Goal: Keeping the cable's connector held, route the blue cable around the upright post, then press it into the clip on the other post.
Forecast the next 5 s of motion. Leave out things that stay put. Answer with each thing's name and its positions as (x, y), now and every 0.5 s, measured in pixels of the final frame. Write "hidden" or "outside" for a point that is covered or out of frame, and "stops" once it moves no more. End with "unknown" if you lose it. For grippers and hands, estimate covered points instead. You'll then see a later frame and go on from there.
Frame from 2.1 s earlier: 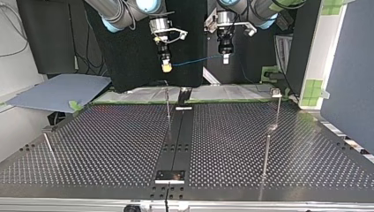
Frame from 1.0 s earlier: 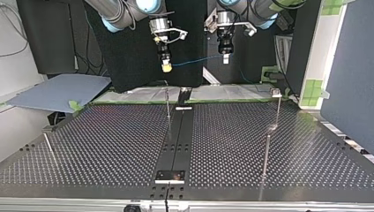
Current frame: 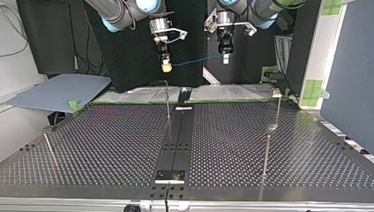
robot's right gripper: (167, 67) (167, 67) (167, 67) (167, 67) (167, 67) (167, 67) (167, 67) (167, 67) (166, 65) (167, 58) (166, 64)

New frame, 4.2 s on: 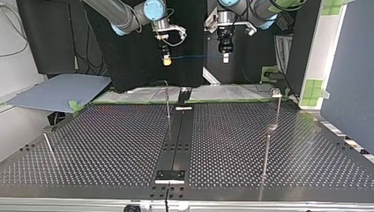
blue cable: (220, 56) (222, 58) (223, 60) (226, 63) (230, 73) (235, 83) (239, 94) (244, 108) (251, 125) (257, 139) (263, 153)
robot's left gripper: (225, 60) (228, 64) (231, 66) (235, 69) (243, 79) (252, 93) (257, 101) (268, 115) (287, 136) (311, 166) (319, 177)
robot's right gripper: (167, 60) (166, 61) (169, 67) (171, 76) (171, 90) (173, 99) (178, 111) (177, 127) (187, 139) (187, 152) (186, 150)

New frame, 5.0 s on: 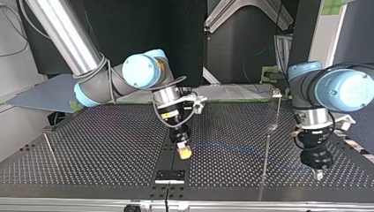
blue cable: (263, 153) (258, 150) (253, 147) (248, 143) (246, 140) (244, 136) (241, 132) (240, 129) (239, 126) (237, 123) (236, 119)
robot's left gripper: (319, 177) (304, 169) (293, 161) (272, 153) (270, 148) (266, 152) (269, 152) stops
robot's right gripper: (186, 150) (183, 147) (185, 139) (190, 128) (188, 124) (189, 111) (187, 102) (186, 93) (182, 82) (176, 72) (171, 65)

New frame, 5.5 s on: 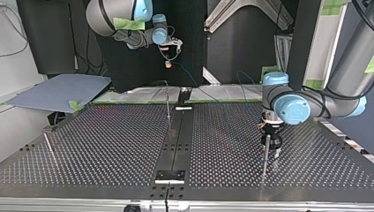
robot's left gripper: (271, 152) (272, 152) (272, 152) (272, 152) (272, 151) (269, 149) (266, 143) (269, 146) (271, 138) (275, 139) (273, 130)
robot's right gripper: (169, 63) (165, 67) (161, 71) (157, 72) (149, 70) stops

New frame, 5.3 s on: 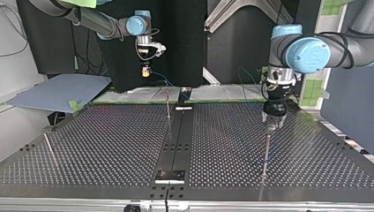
robot's left gripper: (273, 122) (281, 120) (294, 128) (293, 132) (282, 126) (280, 126) (281, 126) (282, 126) (282, 126) (282, 126) (280, 123)

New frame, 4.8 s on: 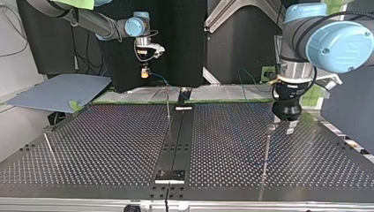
robot's left gripper: (284, 125) (272, 123) (247, 119) (230, 117) (231, 131) (232, 132) (236, 137) (240, 137) (239, 135) (236, 127) (235, 125)

